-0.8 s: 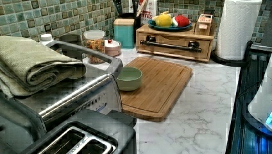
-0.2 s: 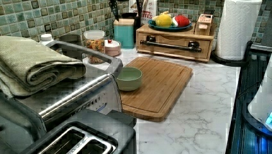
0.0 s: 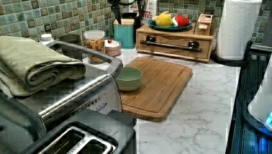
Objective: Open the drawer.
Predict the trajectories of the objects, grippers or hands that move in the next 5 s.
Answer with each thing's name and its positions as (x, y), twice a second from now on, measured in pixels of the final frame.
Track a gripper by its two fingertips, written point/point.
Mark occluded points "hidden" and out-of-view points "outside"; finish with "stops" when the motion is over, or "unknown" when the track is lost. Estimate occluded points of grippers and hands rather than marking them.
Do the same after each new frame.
black robot gripper: (120, 25)/(142, 20) (133, 29)/(146, 22) (144, 33)/(153, 25) (154, 36)/(161, 26) (156, 39)/(163, 29) (156, 43)/(162, 33) (158, 48)/(164, 39) (162, 55)/(169, 45) (164, 61)/(170, 51) (164, 64)/(171, 54) (161, 66)/(170, 57)

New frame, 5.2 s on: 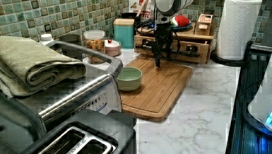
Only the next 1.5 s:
wooden drawer with black handle: (174, 44) (170, 49) (167, 52) (166, 54)
black robot gripper: (158, 68)/(168, 59) (153, 77)/(163, 66) (153, 81)/(159, 69) (150, 83)/(157, 71)

